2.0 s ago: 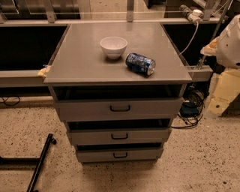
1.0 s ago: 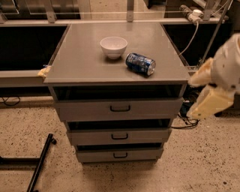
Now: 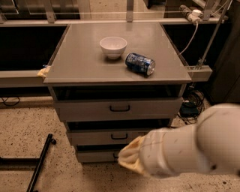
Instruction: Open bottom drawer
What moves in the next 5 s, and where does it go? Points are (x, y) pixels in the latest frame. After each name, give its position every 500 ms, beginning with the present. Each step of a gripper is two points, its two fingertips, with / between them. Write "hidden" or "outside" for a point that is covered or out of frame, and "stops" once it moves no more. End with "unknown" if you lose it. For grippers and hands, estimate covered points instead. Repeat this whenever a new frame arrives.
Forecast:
white gripper with yellow fingers: (119, 155)/(119, 160) (112, 163)/(111, 169) (118, 176)/(118, 180) (124, 187)/(124, 190) (125, 182)/(125, 186) (126, 177)/(126, 181) (125, 178)/(125, 181) (127, 179)/(127, 183) (129, 183)/(129, 186) (131, 177)/(131, 180) (134, 179)/(134, 182)

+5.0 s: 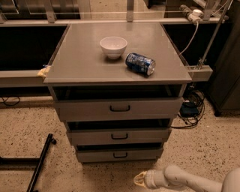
white gripper with yellow fingers: (134, 179)/(134, 182) (138, 164)/(137, 187) (140, 153)/(137, 187) (137, 149)/(135, 182) (136, 145)/(135, 178) (136, 144)/(133, 174) (136, 143)/(134, 172) (135, 144)/(133, 173) (135, 144)/(133, 175) (135, 146)/(134, 176) (135, 148)/(135, 179)

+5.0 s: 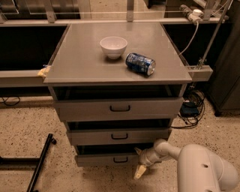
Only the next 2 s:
gray drawer with black handle: (120, 156) (120, 159) (120, 162) (120, 165) (120, 169)
white gripper with yellow fingers: (135, 148)/(135, 179) (135, 153)/(136, 184) (136, 158)/(138, 190) (137, 166)/(140, 190) (138, 174)/(142, 190)

